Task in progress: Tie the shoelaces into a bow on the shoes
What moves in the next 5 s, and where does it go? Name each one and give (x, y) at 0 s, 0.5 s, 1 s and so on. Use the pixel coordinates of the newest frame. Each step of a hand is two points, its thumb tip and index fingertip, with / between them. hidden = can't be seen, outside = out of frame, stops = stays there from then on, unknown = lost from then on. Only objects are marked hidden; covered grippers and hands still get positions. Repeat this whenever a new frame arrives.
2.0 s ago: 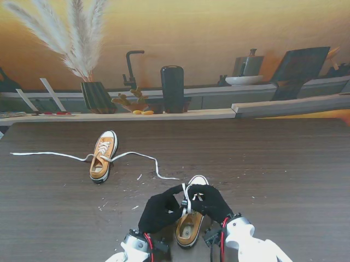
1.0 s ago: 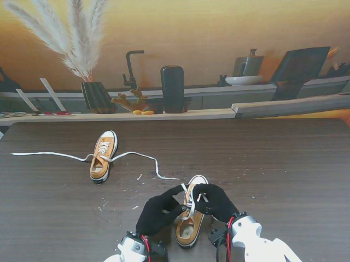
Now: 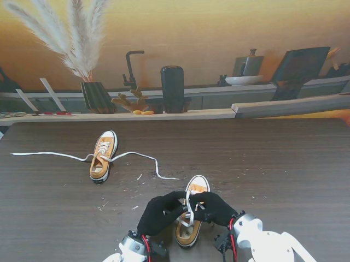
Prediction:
left black-gloved robot hand: (186, 207)/(189, 194) (186, 209)/(189, 196) (186, 210)/(190, 197) (186, 211)/(190, 198) (187, 214)/(188, 200) (187, 214)/(187, 200) (187, 215)/(187, 201) (185, 216)/(186, 204) (185, 218)/(185, 204) (185, 219)/(185, 204) (184, 217)/(182, 205)
right black-gloved robot hand: (186, 216)/(191, 204) (186, 217)/(190, 205) (186, 218)/(190, 207) (186, 218)/(190, 207) (186, 217)/(189, 207) (185, 216)/(188, 206) (185, 216)/(185, 206) (184, 217)/(183, 207) (183, 217)/(182, 206) (183, 217)/(182, 207) (185, 212)/(189, 207)

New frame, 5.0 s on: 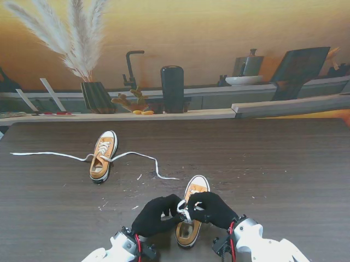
left black-gloved robot hand: (184, 217)/(182, 205) (180, 217)/(178, 210) (177, 216)/(175, 210) (176, 217)/(175, 211) (174, 217)/(173, 211) (170, 219)/(169, 212) (165, 217)/(163, 211) (162, 215)/(160, 209) (159, 213)/(156, 208) (154, 213)/(151, 207) (154, 212)/(155, 199)
right black-gloved robot hand: (185, 212)/(189, 207) (189, 211)/(190, 206) (191, 209)/(193, 204) (195, 206)/(199, 201) (201, 204)/(205, 199) (208, 203)/(212, 199) (212, 203)/(216, 199) (216, 204)/(220, 200) (219, 205)/(223, 201) (221, 205)/(226, 202) (221, 203)/(226, 198)

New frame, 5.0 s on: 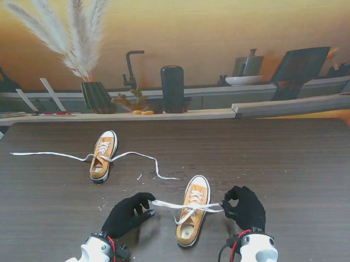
orange canvas sneaker with white laces: (192, 211) (192, 211) (192, 211) (192, 211) (194, 211) (197, 206) (201, 192) (207, 165) (211, 153) stops
left black-gloved robot hand: (154, 212)/(155, 199) (151, 213)/(152, 197) (149, 214)/(149, 194) (146, 214)/(145, 191) (144, 214)/(144, 191) (142, 214)/(142, 191) (140, 213)/(140, 191) (140, 212)/(140, 191) (143, 212)/(144, 192) (145, 213)/(146, 193) (145, 213)/(146, 194)
right black-gloved robot hand: (221, 203)/(226, 198) (209, 211)/(212, 196) (197, 219)/(198, 195) (184, 227)/(184, 193) (189, 224)/(185, 190) (194, 215)/(189, 187) (201, 197)/(196, 174) (206, 169)/(201, 147) (211, 155)/(205, 136) (213, 151)/(207, 133) (214, 156)/(207, 136)

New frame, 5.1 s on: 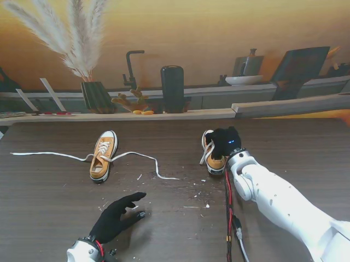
left black-gloved robot hand: (145, 213)/(146, 194) (145, 214)/(146, 194) (145, 216)/(146, 195) (145, 217)/(146, 196) (145, 216)/(145, 195) (129, 200)/(128, 182) (111, 189)/(109, 174) (98, 181)/(95, 167) (103, 181)/(102, 168) (104, 182)/(104, 166) (104, 180)/(106, 162)
right black-gloved robot hand: (214, 157)/(207, 136) (215, 159)/(208, 140) (214, 167)/(211, 147) (212, 186)/(214, 163) (212, 203)/(217, 180) (211, 204)/(216, 182) stops

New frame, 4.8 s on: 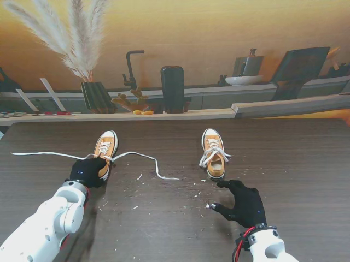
orange canvas sneaker with white laces: (104, 156) (109, 155) (115, 160) (135, 168) (159, 181) (179, 189) (163, 193) (161, 196) stops
left black-gloved robot hand: (103, 181)/(106, 163) (106, 180)/(108, 162) (115, 184)/(115, 166) (135, 193)/(136, 173) (160, 207)/(160, 187) (179, 218)/(179, 199) (167, 223)/(166, 204) (164, 228)/(163, 210) (169, 234)/(163, 214) (178, 236)/(168, 212) (166, 213)/(157, 189)

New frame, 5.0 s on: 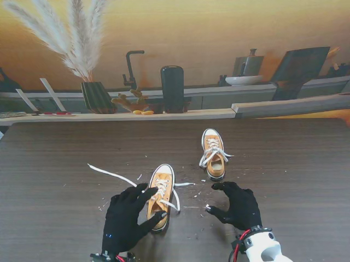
orange canvas sneaker with white laces: (161, 198) (161, 198) (161, 198) (161, 198) (161, 198) (162, 199) (161, 201) (162, 206) (162, 207) (164, 210) (165, 212)
left black-gloved robot hand: (166, 213)/(157, 189) (144, 202)/(142, 182) (138, 203)/(136, 184) (133, 203)/(131, 186) stops
right black-gloved robot hand: (206, 208)/(212, 187) (184, 217)/(188, 193) (180, 214)/(182, 195) (175, 212)/(175, 197) (171, 207)/(172, 197) (162, 199)/(166, 194) (158, 198)/(161, 194) (156, 194)/(160, 189) (156, 199)/(159, 193) (154, 204)/(157, 197) (152, 204)/(155, 197)

